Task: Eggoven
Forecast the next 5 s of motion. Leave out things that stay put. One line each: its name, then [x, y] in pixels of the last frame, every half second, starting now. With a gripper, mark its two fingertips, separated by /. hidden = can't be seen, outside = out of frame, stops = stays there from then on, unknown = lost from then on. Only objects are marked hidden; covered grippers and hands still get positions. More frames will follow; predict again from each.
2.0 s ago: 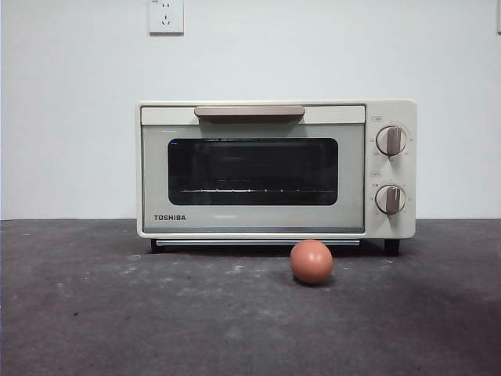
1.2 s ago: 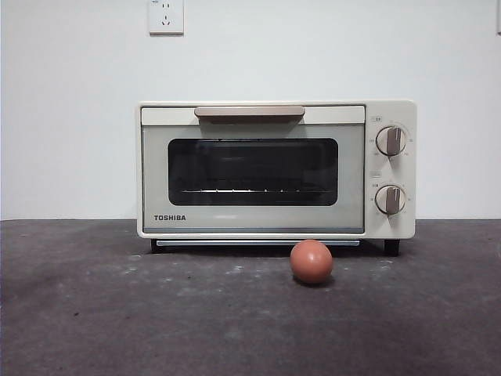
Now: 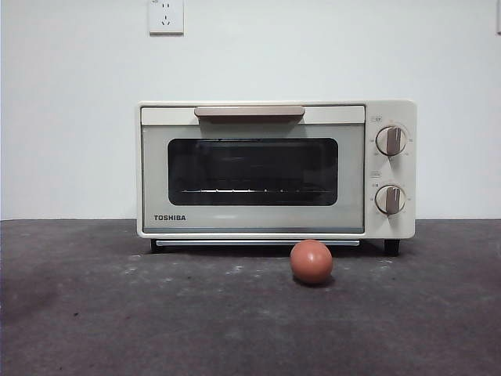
brown egg: [312, 262] [312, 262] [312, 262] [312, 262] [312, 262] [348, 122] [399, 20] hidden hidden hidden hidden
toaster oven door with glass window: [253, 170] [253, 170] [253, 170] [253, 170] [253, 170] [253, 170] [253, 170] [253, 170] [253, 170] [253, 172] [252, 181]
left gripper: outside outside outside outside outside [63, 34]/[68, 28] [152, 54]/[156, 48] [207, 82]/[211, 77] [222, 106]/[226, 102] [233, 113]/[238, 110] [264, 147]/[269, 142]
right gripper: outside [329, 123]/[383, 155] [280, 226]/[336, 236] [276, 263]/[333, 269] [286, 270]/[330, 269] [316, 126]/[368, 129] outside outside outside outside outside

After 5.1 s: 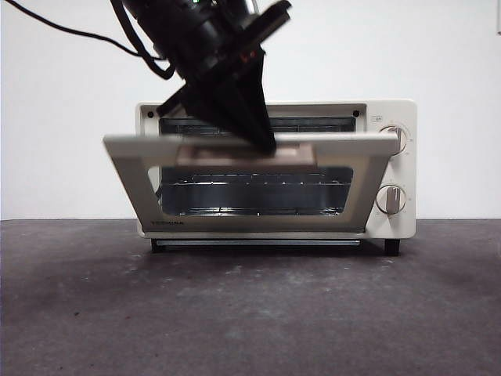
brown egg: hidden hidden [330, 105] [297, 169] [294, 180] [294, 183] [294, 183] [294, 183] [294, 183] [294, 183] [296, 178]
toaster oven door with glass window: [252, 183] [250, 247] [250, 246] [250, 246] [250, 246] [250, 246] [250, 246] [250, 246] [250, 246] [250, 246] [253, 229]
left gripper: [270, 154]/[276, 149] [236, 108]/[242, 104] [99, 6]/[104, 2] [5, 13]/[13, 6] outside outside outside outside [83, 179]/[88, 172] [105, 249]/[109, 243] [120, 247]/[124, 241]
right gripper: outside outside [303, 107]/[348, 113] [274, 172]/[314, 174] [273, 182]/[311, 185] [271, 184]/[311, 190] [273, 168]/[314, 177] [279, 143]/[319, 154] outside outside outside

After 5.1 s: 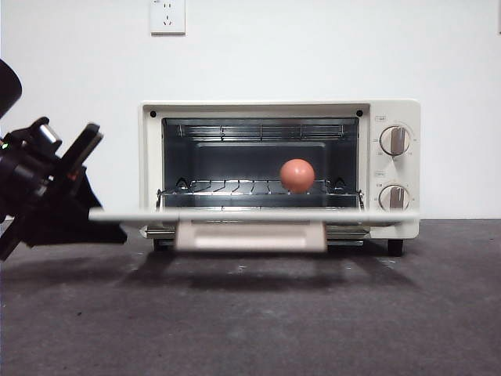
toaster oven door with glass window: [254, 224] [254, 168] stops
left gripper: [123, 243]/[127, 236] [152, 148]/[154, 143] [153, 136]/[154, 130] [106, 84]/[109, 77] [45, 38]/[50, 30] outside outside outside outside outside outside
right gripper: outside outside outside outside [465, 7]/[472, 14] [407, 20]/[414, 30] stops

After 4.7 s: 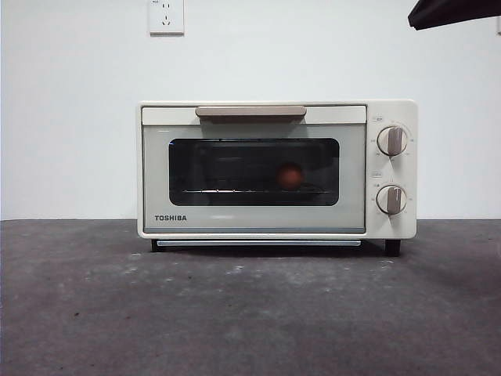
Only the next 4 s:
right gripper: [409, 20]/[416, 30] [409, 20]/[416, 30] [412, 20]/[419, 29] [435, 15]/[442, 25] outside outside outside outside outside

